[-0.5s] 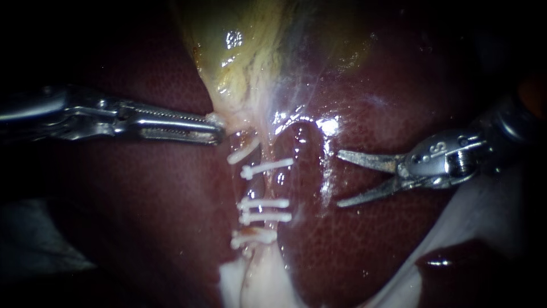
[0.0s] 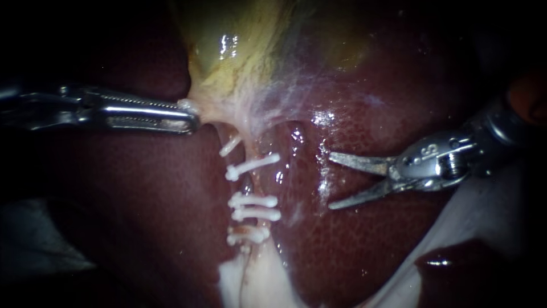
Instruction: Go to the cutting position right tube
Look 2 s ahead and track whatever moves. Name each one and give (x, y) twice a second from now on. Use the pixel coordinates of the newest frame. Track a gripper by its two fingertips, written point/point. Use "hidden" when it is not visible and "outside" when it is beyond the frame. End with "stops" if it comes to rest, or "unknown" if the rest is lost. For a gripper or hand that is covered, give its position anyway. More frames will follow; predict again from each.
tissue tube with white clips: (255, 181) (254, 181) (254, 181) (248, 182) (243, 182)
right gripper: (329, 157)/(329, 207) (277, 177)/(273, 220) (258, 175)/(253, 208) (229, 178)/(226, 211) (199, 182)/(199, 215)

